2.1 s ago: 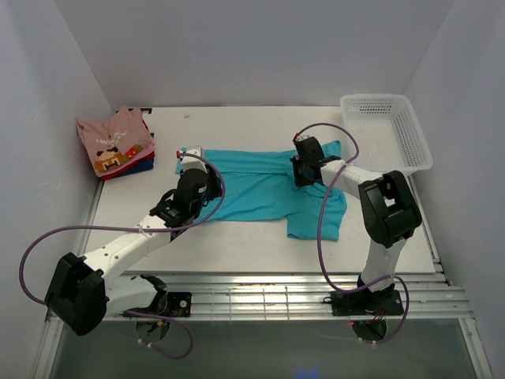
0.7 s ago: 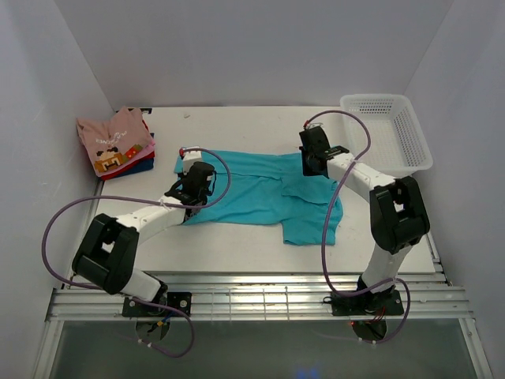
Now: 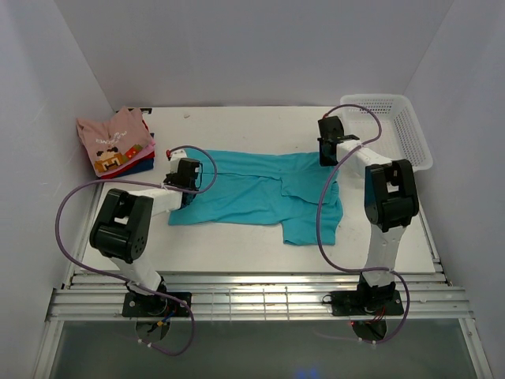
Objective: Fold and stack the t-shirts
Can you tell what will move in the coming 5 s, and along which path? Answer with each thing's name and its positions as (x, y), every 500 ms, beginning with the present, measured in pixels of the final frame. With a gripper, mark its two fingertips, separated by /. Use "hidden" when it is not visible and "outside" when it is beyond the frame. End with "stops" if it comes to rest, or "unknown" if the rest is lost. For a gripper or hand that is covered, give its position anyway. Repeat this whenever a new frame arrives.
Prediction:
teal t-shirt: (264, 192) (263, 184) (266, 179) (268, 175) stops
robot's left gripper: (182, 188)/(182, 188) (181, 180)/(181, 180) (187, 175)/(188, 175) (179, 153)/(188, 149) (176, 210)/(188, 205) (174, 213)/(187, 208) (172, 209)/(185, 204) (173, 209)/(184, 205) (173, 209)/(184, 205) (179, 205)/(179, 205) (179, 204)/(179, 204)
robot's right gripper: (330, 164)/(330, 164) (333, 157)/(333, 157) (333, 147)/(334, 147) (334, 130)/(343, 130) (318, 197)/(326, 196) (319, 208)/(327, 207) (325, 216)/(334, 215) (332, 224)/(340, 224) (331, 220)/(339, 219) (335, 219)/(335, 219) (332, 199)/(332, 199)

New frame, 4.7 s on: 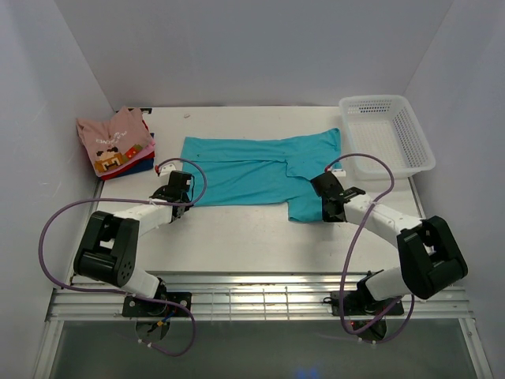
teal t-shirt: (269, 174) (267, 170) (265, 163) (264, 160) stops
robot's left gripper: (179, 205)/(179, 205) (180, 193)/(180, 193) (178, 174)/(178, 174) (181, 163)/(181, 163) (182, 163)/(182, 163) (183, 165)/(183, 165) (175, 151)/(183, 148) (220, 140)/(227, 139) (264, 167)/(269, 167) (263, 170)/(268, 170) (263, 171)/(267, 171)
robot's right gripper: (336, 217)/(336, 217) (330, 186)/(330, 186) (330, 159)/(330, 159) (330, 145)/(330, 145) (335, 145)/(335, 145) (336, 147)/(336, 147) (335, 145)/(344, 144) (322, 145)/(331, 145) (301, 161)/(308, 160) (303, 165)/(303, 165) (299, 139)/(301, 139)

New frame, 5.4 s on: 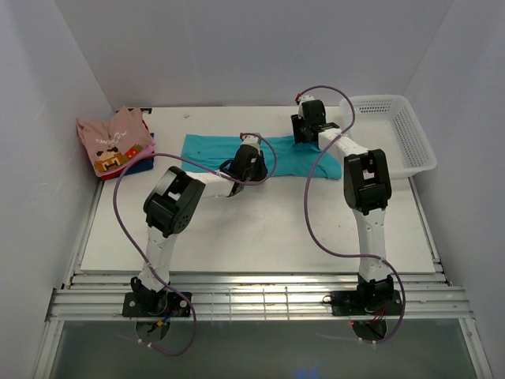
robot's left gripper: (262, 172)/(266, 172) (270, 173)/(274, 173) (295, 160)/(302, 161) (292, 171)/(298, 173) (288, 176)/(293, 177) (287, 179)/(292, 180) (287, 154)/(297, 157) (217, 177)/(226, 178) (210, 181)/(219, 181) (199, 176)/(209, 175) (176, 177)/(184, 175)
robot's right gripper: (298, 137)/(308, 135) (322, 124)/(324, 123) (318, 155)/(318, 155) (316, 157)/(316, 157) (316, 147)/(316, 147) (321, 142)/(321, 142) (333, 113)/(336, 113) (325, 176)/(325, 176) (325, 179)/(325, 179) (323, 170)/(323, 170) (323, 170)/(323, 170)

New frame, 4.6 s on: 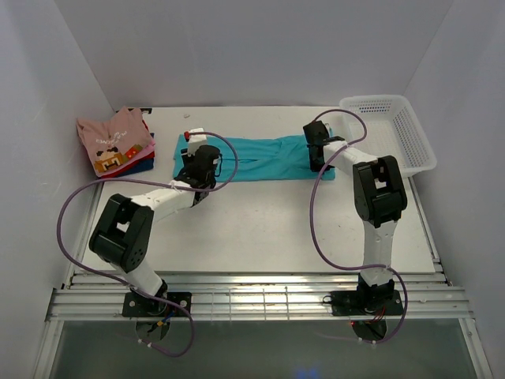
teal t-shirt: (254, 158) (254, 158) (255, 157) (255, 157) (255, 157) (255, 156) (256, 157) (255, 167) (260, 174) (266, 182) (269, 194)
robot's left gripper: (190, 164)/(199, 162) (177, 180)/(184, 178) (180, 187)/(187, 185) (184, 174)/(184, 174) (181, 170)/(181, 170) (184, 177)/(184, 177) (193, 194)/(193, 194) (203, 216)/(203, 216) (224, 235)/(224, 235) (266, 259)/(266, 259) (288, 269)/(288, 269)
robot's right gripper: (323, 170)/(323, 170) (324, 169)/(324, 169) (324, 167)/(324, 167) (324, 166)/(324, 166) (324, 166)/(324, 166) (323, 162)/(323, 162) (317, 153)/(317, 153) (318, 152)/(318, 152) (319, 151)/(319, 151) (315, 144)/(315, 144) (291, 138)/(292, 138)

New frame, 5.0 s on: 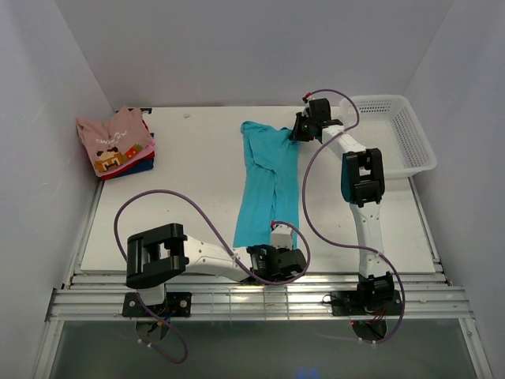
teal t-shirt: (269, 195) (268, 201) (268, 201) (268, 201) (268, 201) (268, 201) (268, 202) (269, 203) (270, 205) (270, 193) (272, 185)
robot's left gripper: (289, 269)/(289, 269) (298, 222)/(314, 226) (247, 203)/(264, 206) (231, 237)/(246, 238) (228, 260)/(242, 260) (234, 270)/(248, 270) (228, 275)/(241, 276) (232, 277)/(232, 277) (243, 261)/(243, 261) (245, 239)/(245, 239) (247, 212)/(247, 212)
robot's right gripper: (290, 138)/(290, 138) (289, 122)/(303, 122) (309, 178)/(329, 177) (290, 237)/(309, 234) (294, 260)/(314, 259) (288, 267)/(306, 265) (282, 268)/(295, 266) (287, 276)/(287, 276) (286, 271)/(286, 271) (293, 242)/(293, 242) (296, 210)/(296, 210)

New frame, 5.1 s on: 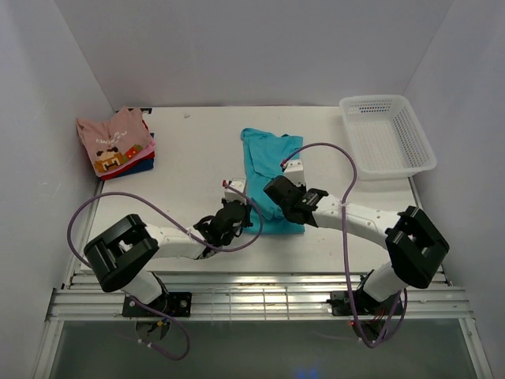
teal t-shirt: (272, 183) (271, 178) (273, 175) (272, 173) (272, 173) (272, 173) (273, 175) (273, 182) (273, 190) (271, 192) (270, 195)
robot's left gripper: (250, 205)/(250, 205) (252, 184)/(252, 184) (250, 179)/(250, 179) (248, 145)/(253, 145) (270, 186)/(270, 186) (270, 191)/(270, 191) (268, 201)/(268, 201) (267, 210)/(267, 210) (268, 222)/(268, 222) (243, 215)/(255, 216) (232, 236)/(242, 237)
robot's right gripper: (295, 202)/(295, 202) (292, 180)/(292, 180) (297, 177)/(299, 176) (305, 150)/(309, 150) (282, 182)/(282, 182) (277, 189)/(277, 189) (275, 180)/(275, 180) (288, 147)/(288, 147) (290, 175)/(304, 173) (287, 221)/(303, 219) (293, 232)/(310, 230)

